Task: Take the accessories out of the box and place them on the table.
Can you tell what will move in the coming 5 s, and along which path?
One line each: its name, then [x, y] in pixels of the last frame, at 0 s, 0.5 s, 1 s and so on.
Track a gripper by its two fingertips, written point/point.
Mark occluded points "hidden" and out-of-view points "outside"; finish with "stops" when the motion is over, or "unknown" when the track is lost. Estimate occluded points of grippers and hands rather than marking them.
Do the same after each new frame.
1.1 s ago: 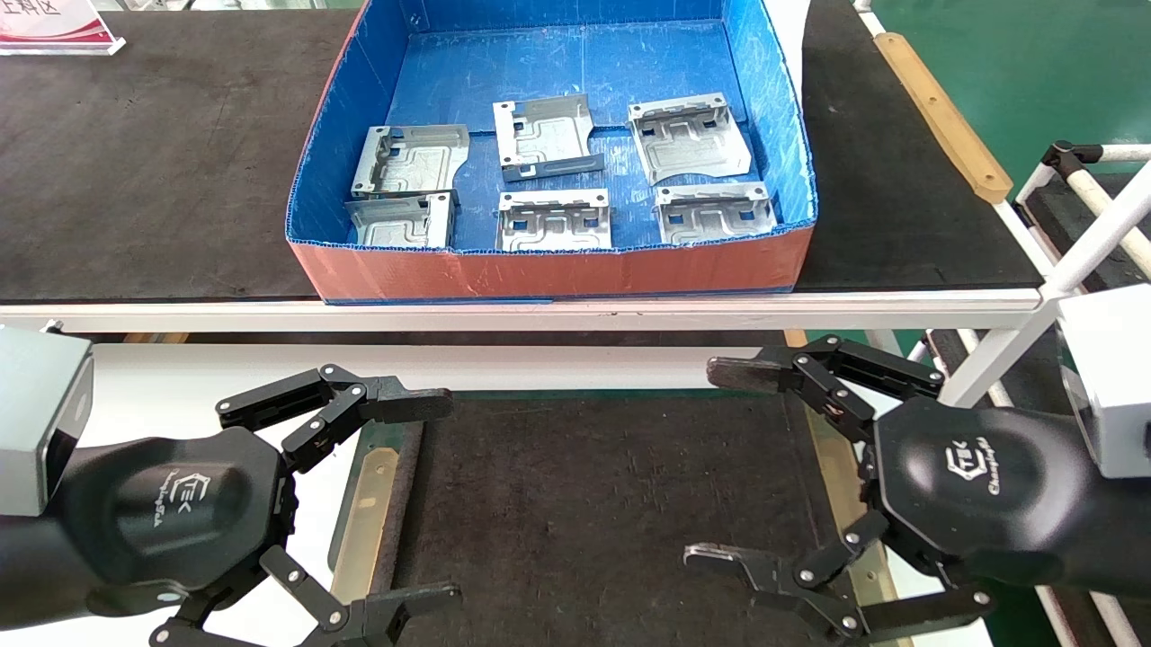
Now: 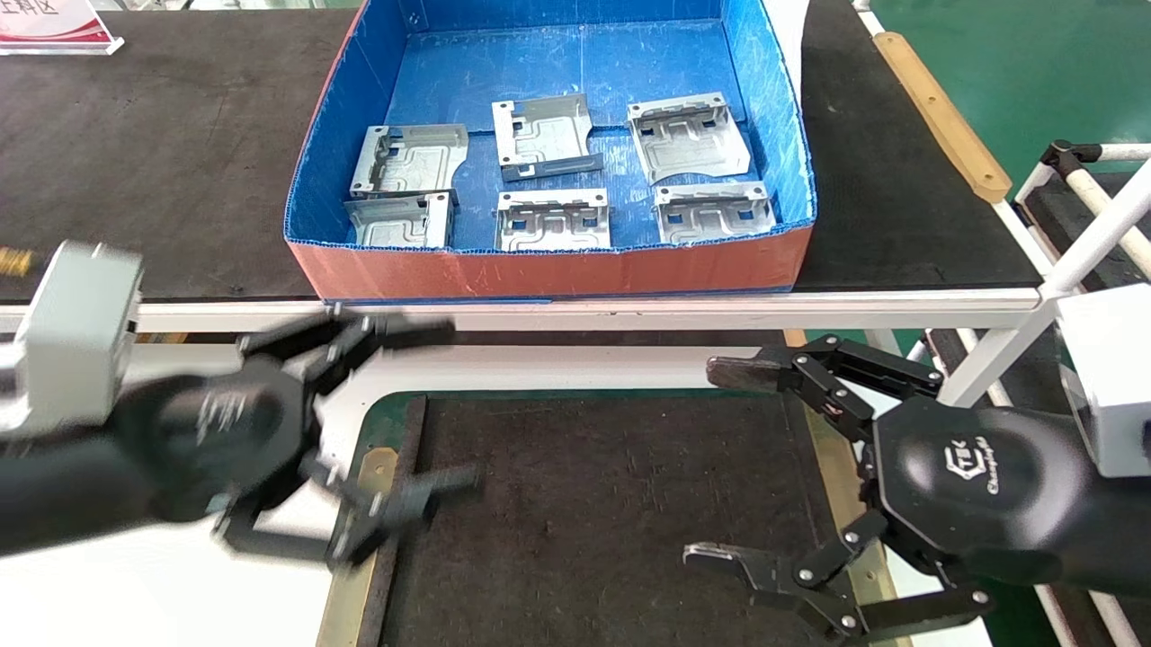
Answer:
robot's left gripper: [466, 428]/[442, 317] [510, 258]/[463, 191] [515, 162]/[459, 117] [513, 142]/[455, 111] [510, 132]/[449, 110] [508, 124]/[447, 104] [512, 134]/[451, 114] [515, 140]/[455, 121] [513, 138]/[459, 121] [505, 133]/[473, 123] [497, 117]/[485, 113]
robot's right gripper: [742, 530]/[748, 392] [742, 530]/[748, 392] [742, 530]/[748, 392] [742, 530]/[748, 392] [742, 530]/[748, 392] [742, 529]/[748, 391] [742, 529]/[749, 391] [742, 529]/[749, 391] [735, 519]/[743, 397] [721, 491]/[727, 416] [716, 463]/[718, 439]

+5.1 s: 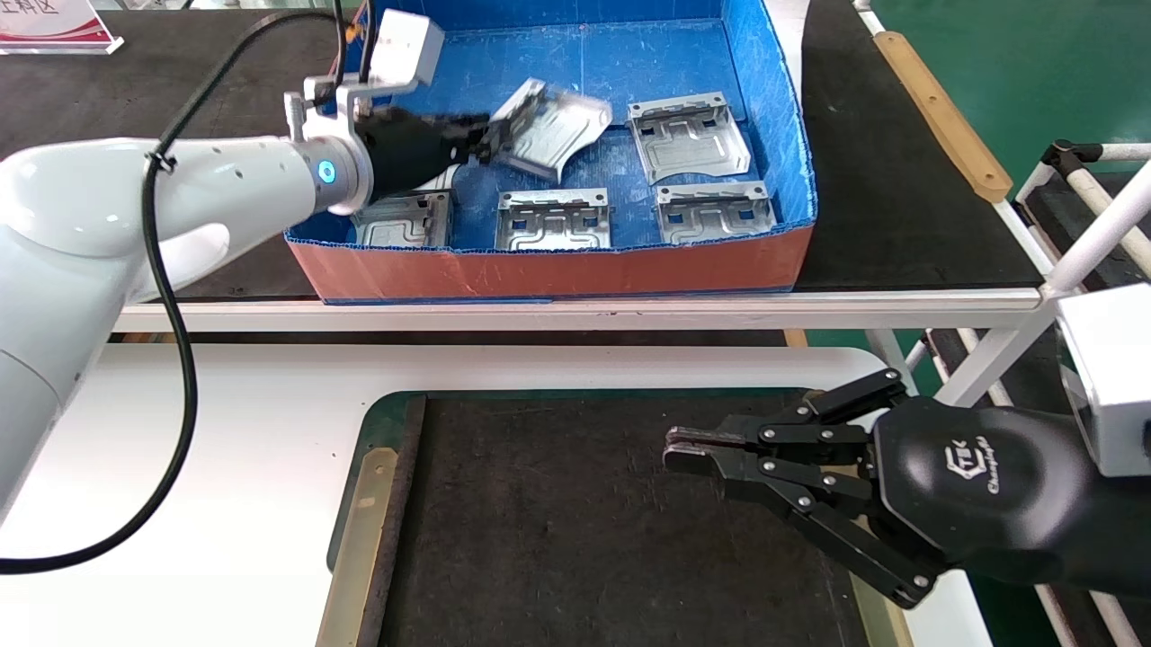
stamped metal bracket: [550, 129] [576, 100] [595, 206] [613, 313] [615, 534] [690, 526] [746, 484] [755, 471] [754, 464] [751, 468] [748, 471]
robot's left gripper: [498, 105]/[486, 102] [511, 29]/[499, 23] [533, 90]/[524, 77] [544, 237]/[538, 220] [573, 426]/[570, 408] [648, 460]/[646, 445] [700, 436]/[697, 423] [713, 427]/[709, 415] [714, 420]/[710, 408] [716, 423]/[710, 405] [714, 431]/[698, 389]
robot's right gripper: [716, 459]/[717, 442] [716, 458]/[717, 443] [718, 478]/[722, 425] [730, 511]/[737, 402] [740, 527]/[748, 392] stops

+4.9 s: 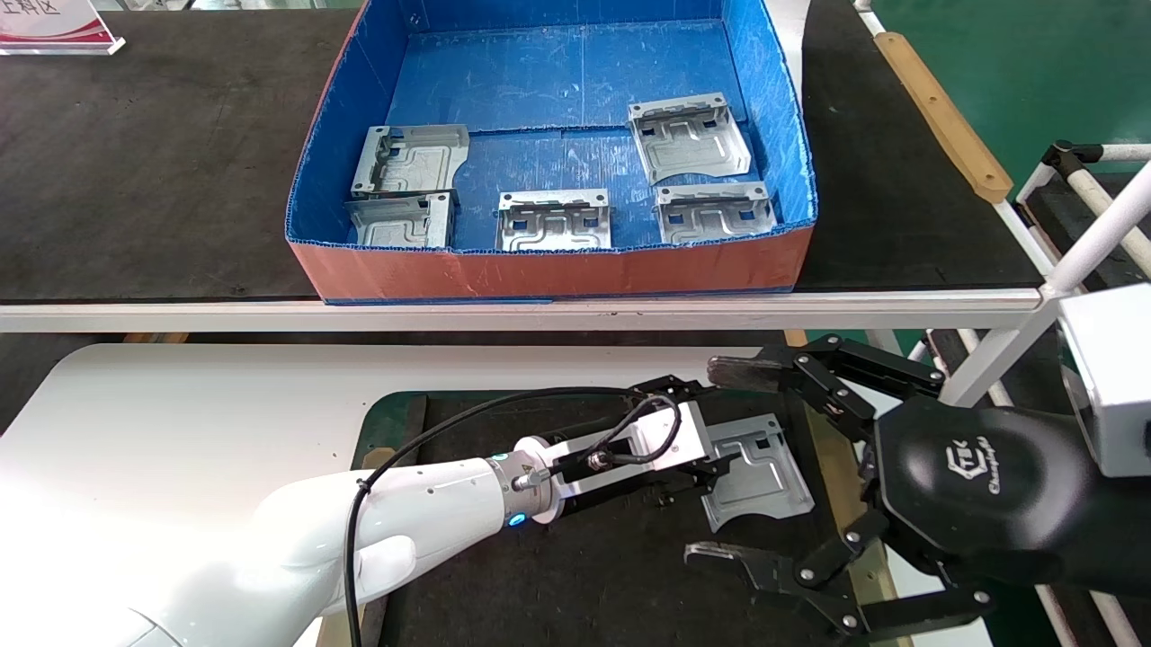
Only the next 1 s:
robot's left gripper: [716, 430]/[703, 394] [693, 422]/[662, 361] [641, 406]/[602, 330]

